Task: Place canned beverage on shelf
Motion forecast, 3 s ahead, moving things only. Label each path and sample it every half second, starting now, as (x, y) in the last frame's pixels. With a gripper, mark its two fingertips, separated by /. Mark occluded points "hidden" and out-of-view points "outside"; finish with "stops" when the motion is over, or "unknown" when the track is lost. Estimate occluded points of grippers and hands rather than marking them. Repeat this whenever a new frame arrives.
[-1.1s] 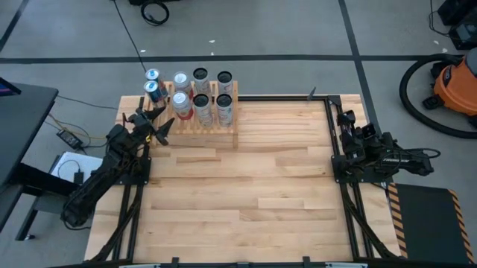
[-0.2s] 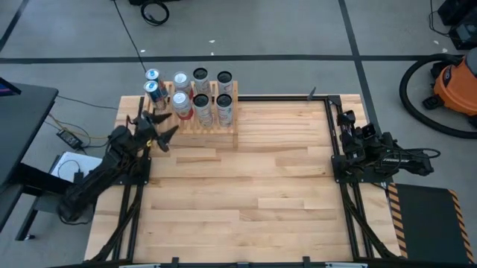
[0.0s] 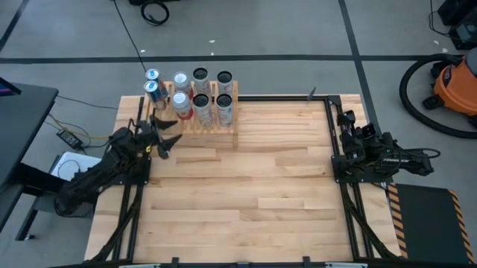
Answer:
robot's left gripper: (178, 121)/(182, 134) (186, 153)/(181, 169) (184, 170)/(174, 185) stops

